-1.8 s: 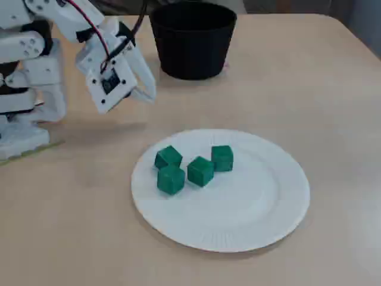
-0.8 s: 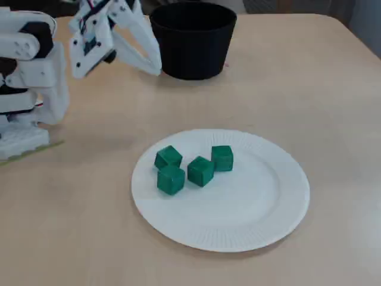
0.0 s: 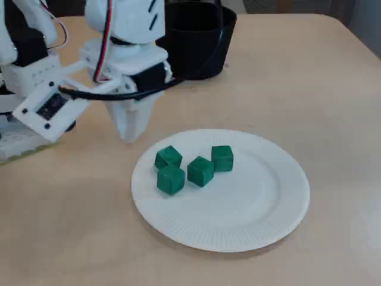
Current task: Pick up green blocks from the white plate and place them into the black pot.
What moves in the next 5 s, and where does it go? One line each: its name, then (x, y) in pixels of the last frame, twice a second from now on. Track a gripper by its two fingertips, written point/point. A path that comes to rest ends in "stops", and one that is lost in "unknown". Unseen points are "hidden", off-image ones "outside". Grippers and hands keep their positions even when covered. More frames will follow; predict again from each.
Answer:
green block: (171, 179) (171, 179) (172, 181) (174, 184) (269, 73) hidden hidden hidden hidden hidden hidden
gripper: (130, 142)/(130, 142) (138, 160)/(177, 179) (160, 175)/(188, 188) (170, 187)/(183, 192) (265, 86)/(279, 79) outside outside (196, 14)/(199, 10) (188, 83)/(188, 83) (195, 118)/(195, 118) (188, 139)/(229, 135)

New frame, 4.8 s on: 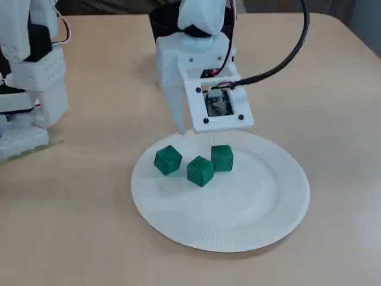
green block: (222, 159) (222, 159) (222, 159) (226, 144) (245, 111) hidden hidden hidden hidden hidden hidden
gripper: (188, 134)/(223, 131) (202, 142)/(235, 135) (200, 159)/(235, 154) (211, 165)/(224, 163) (240, 122)/(256, 118) outside outside (187, 6)/outside (202, 23)/(202, 23) (203, 82)/(203, 82) (216, 106)/(216, 106)

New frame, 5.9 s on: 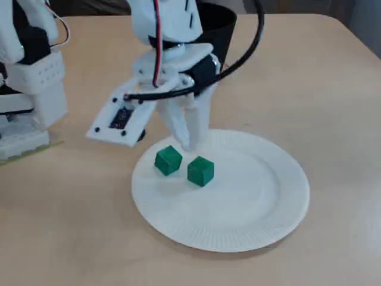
green block: (201, 171) (201, 171) (201, 171) (200, 170) (258, 76) (252, 1) hidden (203, 2) hidden hidden hidden
gripper: (196, 154)/(199, 154) (166, 155)/(196, 165) (186, 165)/(215, 172) (194, 174)/(207, 177) (261, 100)/(276, 94) outside outside (193, 5)/outside (201, 43)/(201, 43) (161, 108)/(161, 108) (133, 130)/(175, 149)

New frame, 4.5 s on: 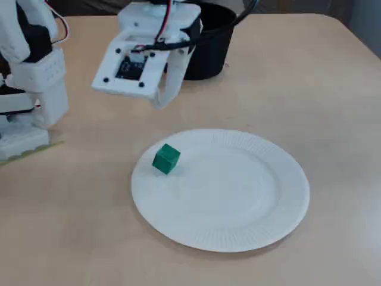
green block: (166, 159) (166, 159) (166, 159) (184, 149) (203, 140) (227, 102) hidden hidden hidden hidden hidden
gripper: (161, 108)/(161, 108) (133, 130)/(175, 149) (129, 140)/(170, 163) (141, 148)/(177, 168) (152, 153)/(165, 160) (267, 22)/(283, 14) outside (195, 2)/outside (206, 0)/outside (195, 22)/(195, 22) (169, 73)/(169, 73)

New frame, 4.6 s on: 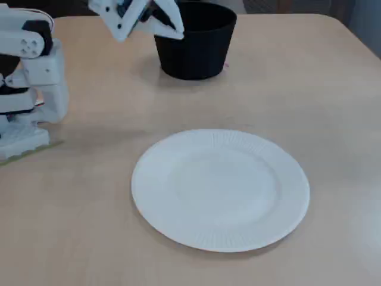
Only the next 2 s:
gripper: (187, 35)/(187, 35) (167, 80)/(167, 80) (161, 98)/(161, 98) stops

